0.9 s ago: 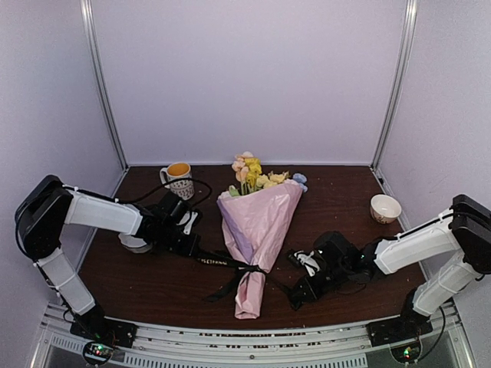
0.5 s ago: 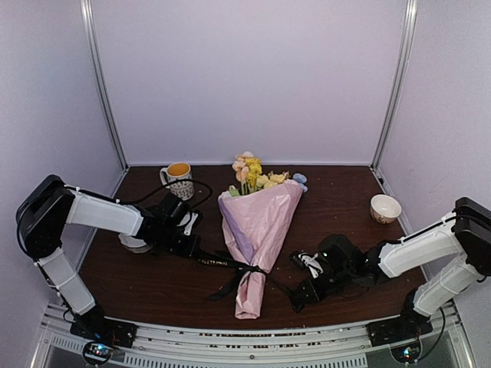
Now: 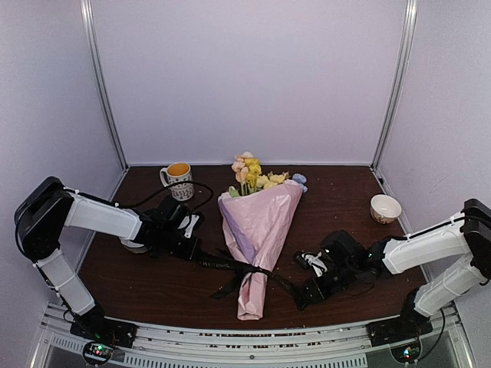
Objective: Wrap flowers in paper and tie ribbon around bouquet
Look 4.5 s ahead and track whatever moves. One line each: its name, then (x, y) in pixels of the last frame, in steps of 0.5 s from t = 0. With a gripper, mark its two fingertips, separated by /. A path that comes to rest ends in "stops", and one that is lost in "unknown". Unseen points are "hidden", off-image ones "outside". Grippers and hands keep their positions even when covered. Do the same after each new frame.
robot's left gripper: (202, 255)/(202, 255) (193, 254)/(208, 262) (211, 236)/(222, 242) (236, 232)/(245, 238) (135, 162)/(157, 161) (89, 193)/(116, 192) (94, 201)/(120, 199) (97, 205)/(123, 204) (97, 201)/(123, 200) (97, 200)/(123, 199)
robot's right gripper: (296, 300)/(300, 298) (295, 259)/(309, 254) (287, 241)/(301, 236) (301, 208)/(316, 205) (374, 174)/(399, 180) (386, 176)/(412, 186) (390, 183)/(415, 195) (393, 186)/(418, 198) (390, 194)/(415, 205) (381, 191)/(407, 199)

